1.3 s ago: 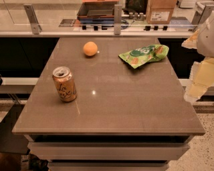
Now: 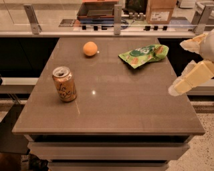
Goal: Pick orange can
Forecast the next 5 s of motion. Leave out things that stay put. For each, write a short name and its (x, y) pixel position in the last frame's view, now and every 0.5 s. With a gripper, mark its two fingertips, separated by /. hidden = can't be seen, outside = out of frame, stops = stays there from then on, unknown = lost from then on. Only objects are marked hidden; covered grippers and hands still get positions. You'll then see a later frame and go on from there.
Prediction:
robot gripper: (171, 92)/(181, 44) (165, 89)/(177, 43) (159, 85)/(174, 42) (152, 84)/(167, 41) (142, 90)/(156, 41) (123, 96)/(138, 48) (108, 99)/(124, 56) (102, 101)/(118, 60) (98, 106)/(113, 65) (94, 110)/(108, 70) (89, 113)/(103, 73)

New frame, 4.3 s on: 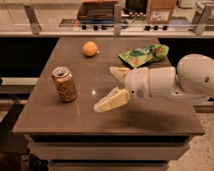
orange soda can: (65, 84) (65, 84) (65, 84) (65, 84) (65, 84) (65, 84) (65, 84) (65, 84) (64, 83) (63, 81) (64, 77)
robot gripper: (95, 109)/(110, 69) (90, 112)/(105, 72) (85, 112)/(100, 72) (79, 109)/(95, 71) (72, 107)/(88, 69) (64, 104)/(81, 68) (59, 101)/(76, 66) (54, 98)/(71, 65) (51, 91)/(66, 68) (51, 85)/(65, 68) (52, 81)/(66, 65)

